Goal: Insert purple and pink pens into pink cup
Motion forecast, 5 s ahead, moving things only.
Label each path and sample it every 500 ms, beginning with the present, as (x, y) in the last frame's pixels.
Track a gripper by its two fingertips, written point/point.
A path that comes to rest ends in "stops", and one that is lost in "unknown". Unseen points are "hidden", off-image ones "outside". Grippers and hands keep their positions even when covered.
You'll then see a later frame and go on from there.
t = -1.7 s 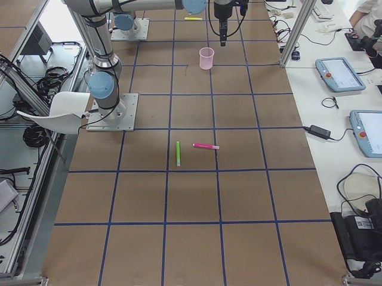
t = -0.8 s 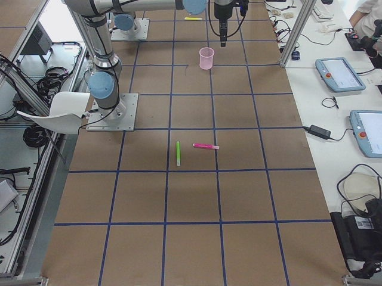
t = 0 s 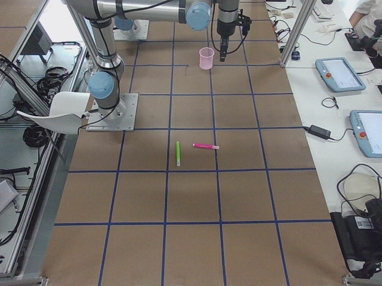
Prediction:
pink pen: (206, 146) (206, 146) (206, 146) (206, 146) (206, 146) (206, 146) (207, 146) (209, 145) (211, 145) (225, 112) (231, 76)
robot's left gripper: outside outside outside outside outside outside outside/(203, 3) (198, 1)/(203, 6) (198, 3)/(203, 8) (198, 5)/(203, 10) (198, 7)/(202, 10)
robot's right gripper: (223, 48)/(222, 61) (222, 51)/(221, 63) (217, 84)/(216, 98) (204, 126)/(203, 140) (197, 135)/(196, 150) (198, 138)/(196, 151) (198, 141)/(197, 151) (199, 146)/(199, 149) (202, 143)/(202, 146) (215, 114)/(215, 117) (228, 68)/(227, 71)

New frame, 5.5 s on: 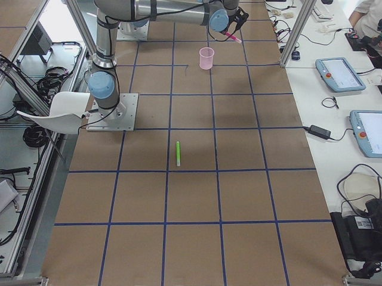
pink pen: (232, 37) (222, 42) (211, 48) (209, 52) (208, 56) stops
purple pen: hidden hidden hidden hidden (218, 1) (220, 2) (223, 4) hidden hidden hidden (208, 36)
robot's left gripper: (200, 9)/(200, 10) (201, 4)/(202, 5) outside outside outside outside outside (232, 3)/(233, 4) (231, 14)/(232, 15) (227, 22)/(228, 23) (223, 31)/(224, 32)
robot's right gripper: (225, 32)/(223, 34) (215, 22)/(213, 24) (205, 27)/(202, 29) (201, 33)/(199, 34) (203, 36)/(201, 37) (203, 38)/(200, 39) (210, 37)/(200, 42) (223, 57)/(212, 65) (231, 63)/(223, 74) (230, 47)/(225, 58) (224, 43)/(219, 53)

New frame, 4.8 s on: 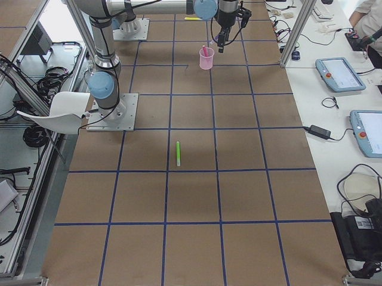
purple pen: (208, 35) (208, 39) (208, 44) (208, 45) (208, 46) (208, 46) (208, 47) (208, 49) (208, 53) (207, 56) (207, 57)
robot's left gripper: (224, 28)/(225, 29) (222, 36)/(223, 37) (218, 41)/(219, 42) (216, 42)/(218, 43) (216, 43)/(217, 45) (215, 45)/(217, 47) (213, 41)/(218, 47) (214, 29)/(220, 37) (216, 7)/(220, 15) outside/(213, 5) outside
robot's right gripper: (226, 42)/(221, 52) (222, 46)/(217, 57) (220, 50)/(215, 61) (220, 51)/(214, 62) (220, 51)/(215, 63) (220, 53)/(215, 64) (220, 53)/(215, 64) (220, 53)/(215, 64) (221, 53)/(215, 64) (220, 49)/(217, 61) (214, 38)/(213, 50)

